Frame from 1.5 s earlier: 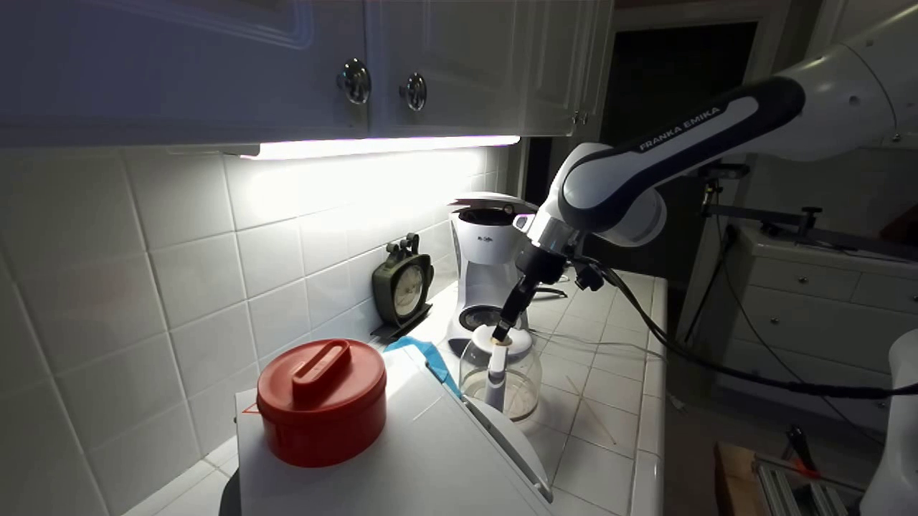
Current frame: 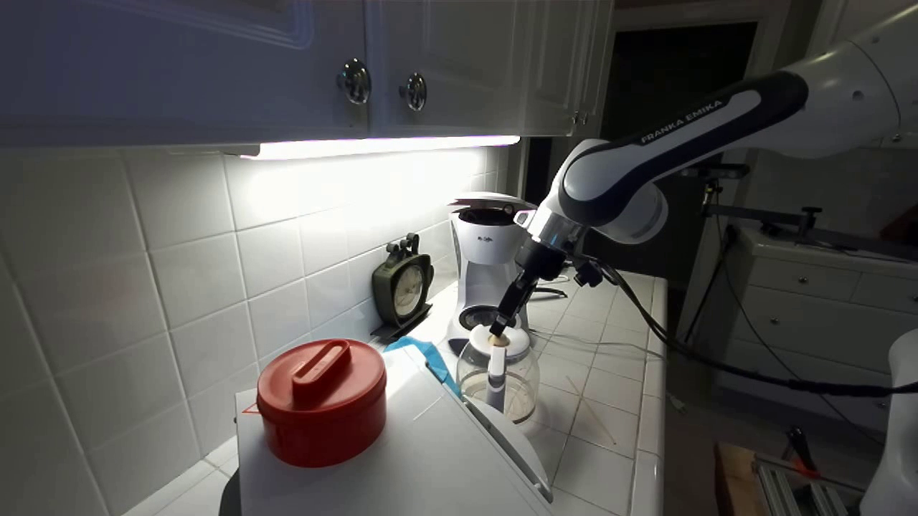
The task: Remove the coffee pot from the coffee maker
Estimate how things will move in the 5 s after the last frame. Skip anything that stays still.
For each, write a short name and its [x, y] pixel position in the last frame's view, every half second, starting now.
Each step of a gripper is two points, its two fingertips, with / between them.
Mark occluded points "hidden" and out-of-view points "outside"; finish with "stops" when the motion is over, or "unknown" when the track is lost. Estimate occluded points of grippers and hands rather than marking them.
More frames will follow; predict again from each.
gripper: [503, 328]/[496, 334] [500, 324]/[493, 330] [497, 326]/[490, 331] [499, 330]/[492, 333] [500, 333]/[494, 335] [494, 329]/[488, 330] [481, 324]/[475, 326] [467, 327]/[463, 330] [463, 334]/[459, 338] stops

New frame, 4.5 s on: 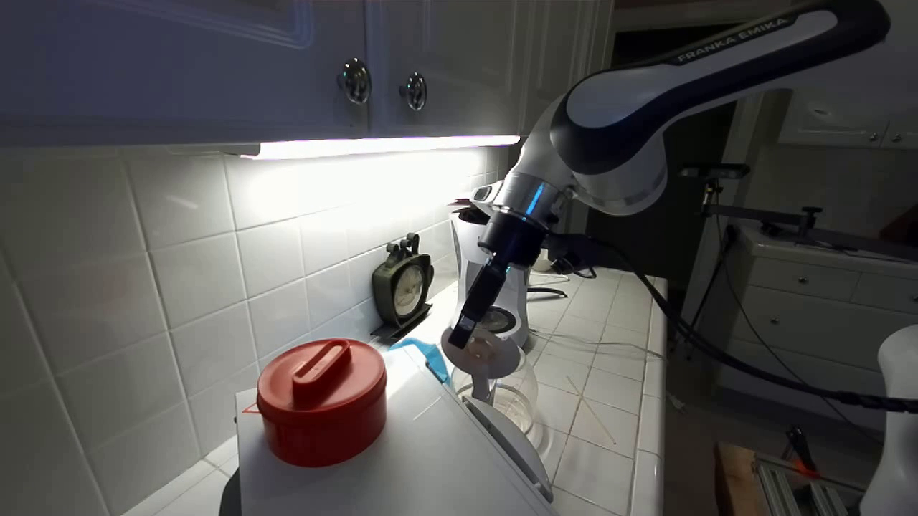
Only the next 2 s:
gripper: [460, 341]/[457, 346] [459, 338]/[457, 344] [465, 320]/[462, 329] [491, 296]/[483, 315] [520, 293]/[514, 316]

